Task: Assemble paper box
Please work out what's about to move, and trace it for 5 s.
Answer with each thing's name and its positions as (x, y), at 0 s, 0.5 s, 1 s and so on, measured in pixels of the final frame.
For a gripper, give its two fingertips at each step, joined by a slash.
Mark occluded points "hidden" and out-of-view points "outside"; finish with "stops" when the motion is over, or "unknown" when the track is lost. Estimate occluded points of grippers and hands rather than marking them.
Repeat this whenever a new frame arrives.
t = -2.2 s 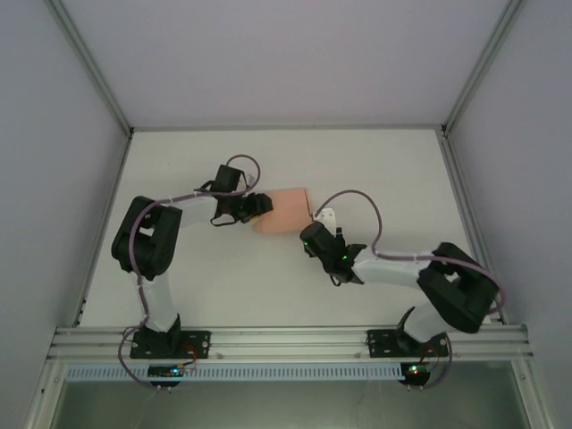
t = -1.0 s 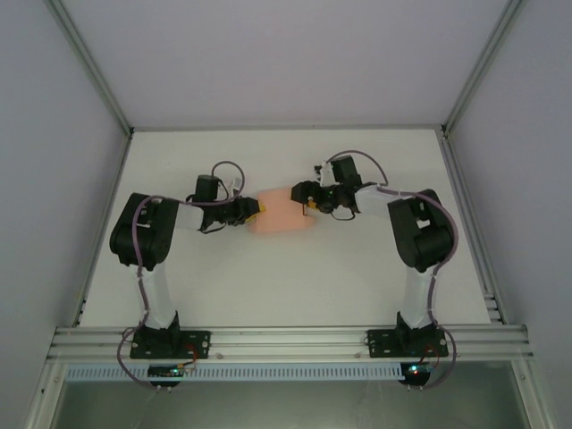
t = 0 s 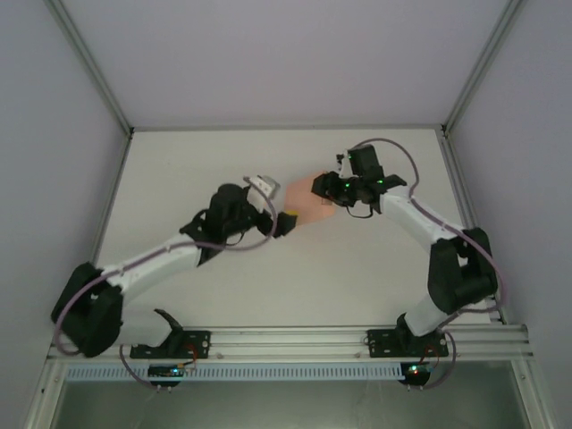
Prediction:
salmon-pink paper box: (309, 198) (327, 206) (317, 206) (316, 209) (310, 223) (295, 230) (293, 232) stops
robot's left gripper: (271, 191)/(295, 209) (290, 207)/(308, 238) (296, 202)/(308, 222) (297, 209)/(303, 221) (290, 221)/(295, 233) (277, 229)/(280, 241) (276, 235)/(280, 246) (281, 231)/(285, 242) stops
robot's right gripper: (314, 187)/(324, 192) (335, 193)/(344, 202) (325, 195)/(332, 206) (322, 197)/(329, 211) (331, 178)/(352, 197) (316, 193)/(346, 184) (312, 209)/(338, 194) (312, 219)/(326, 209) (318, 220)/(326, 215) (319, 213)/(319, 213) (318, 216)/(318, 216)

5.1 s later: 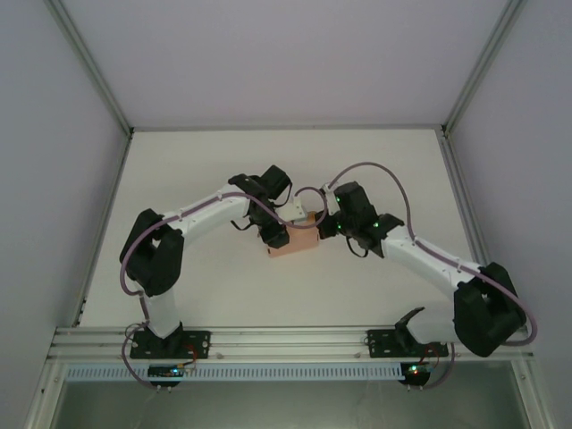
robot's left gripper: (282, 230)/(286, 241) (281, 228)/(286, 240) (279, 226)/(287, 243) (266, 206)/(284, 232) (250, 221)/(264, 231) (261, 221)/(267, 224) (264, 220)/(265, 220) (266, 218)/(266, 218) (265, 221)/(266, 221) stops

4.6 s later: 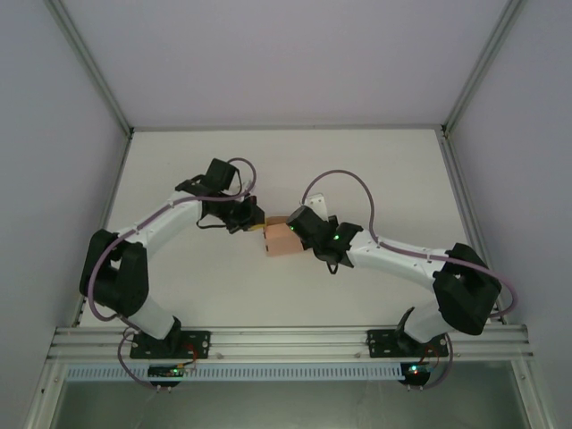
robot's left gripper: (267, 223)/(267, 223) (263, 225)/(268, 222) (258, 229)/(269, 225) (264, 231)/(276, 229) (263, 226)/(269, 225) (267, 227)/(270, 227) (267, 228)/(267, 228) (267, 230)/(267, 230) (269, 230)/(269, 230) (266, 231)/(270, 231) (258, 227)/(286, 233)
robot's right gripper: (316, 223)/(316, 223) (317, 223)/(317, 223) (317, 224)/(317, 224) (317, 223)/(317, 223) (316, 224)/(316, 224) (317, 224)/(317, 224) (317, 224)/(317, 224) (316, 225)/(318, 225) (312, 215)/(329, 211) (310, 216)/(326, 213) (310, 220)/(321, 220)

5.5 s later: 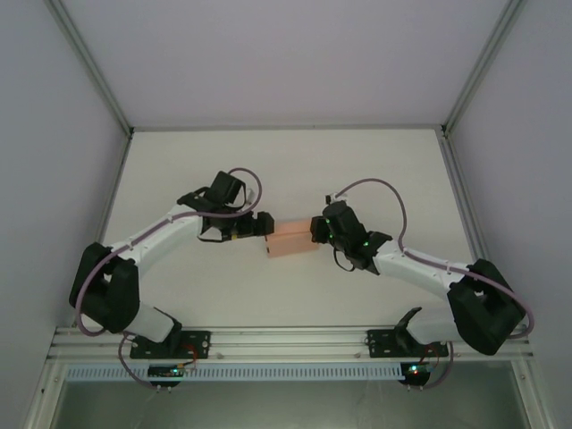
salmon-pink paper box: (292, 237) (292, 238) (292, 235) (290, 234) (285, 235) (285, 235) (293, 224) (294, 225) (289, 235) (287, 240) (287, 240)
robot's left gripper: (247, 230)/(272, 227) (264, 236)/(271, 233) (269, 235)/(269, 235) (256, 225)/(271, 221) (224, 199)/(253, 196) (201, 218)/(231, 212) (196, 224)/(227, 218) (196, 227)/(227, 221) (196, 229)/(226, 222) (193, 225)/(223, 218) (147, 220)/(178, 210)
robot's right gripper: (316, 221)/(318, 222) (316, 224)/(318, 224) (316, 222)/(317, 222) (310, 221)/(316, 220) (287, 218)/(309, 197) (283, 241)/(286, 212) (294, 226)/(301, 203) (295, 234)/(303, 211) (288, 263)/(297, 234) (290, 262)/(307, 234) (381, 210)/(413, 212)

